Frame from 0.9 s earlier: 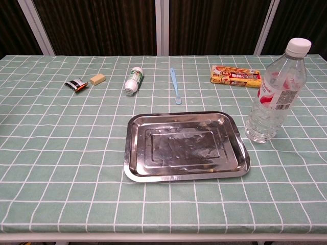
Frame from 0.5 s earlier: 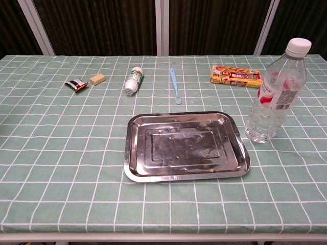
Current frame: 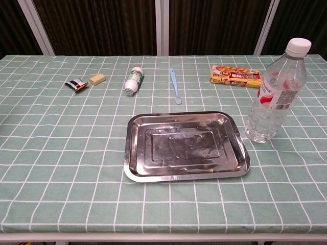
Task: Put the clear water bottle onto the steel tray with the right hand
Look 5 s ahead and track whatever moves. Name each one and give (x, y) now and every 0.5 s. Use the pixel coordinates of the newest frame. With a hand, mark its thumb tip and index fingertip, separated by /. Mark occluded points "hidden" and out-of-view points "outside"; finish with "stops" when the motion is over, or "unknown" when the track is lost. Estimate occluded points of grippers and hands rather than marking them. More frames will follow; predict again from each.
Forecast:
clear water bottle: (277, 94) (277, 94) (273, 87) (277, 54) (276, 29) (283, 46) (258, 56) (287, 32) (302, 29) (220, 68) (198, 97)
right robot hand: outside (285, 105)/(273, 76) (258, 100)/(250, 75) (254, 54)/(249, 49) (254, 20)/(251, 16) (261, 41)/(259, 37) (234, 56)/(234, 50) (262, 27)/(264, 20) (275, 27)/(277, 19) (193, 71)/(195, 58) (172, 102)/(173, 86)

